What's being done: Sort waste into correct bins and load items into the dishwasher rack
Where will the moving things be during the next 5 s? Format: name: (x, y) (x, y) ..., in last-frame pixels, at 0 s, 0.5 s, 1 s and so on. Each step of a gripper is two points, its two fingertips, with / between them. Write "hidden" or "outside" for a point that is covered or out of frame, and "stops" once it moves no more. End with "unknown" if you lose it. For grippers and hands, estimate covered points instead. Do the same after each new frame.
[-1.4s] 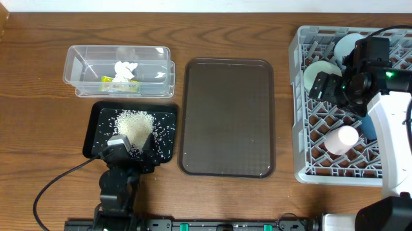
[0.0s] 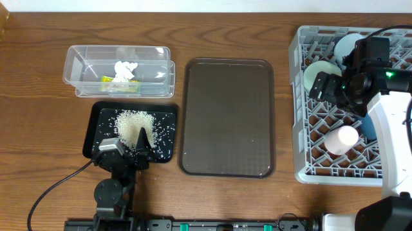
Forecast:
right gripper: (342, 107)/(346, 65) (342, 107)/(346, 65) (342, 107)/(346, 65) (341, 113)/(347, 80) (340, 119)/(348, 94) (318, 125)/(343, 115) (296, 132)/(331, 126) (291, 133)/(327, 129) (293, 132)/(331, 129) (298, 132)/(337, 128) (299, 132)/(339, 128)

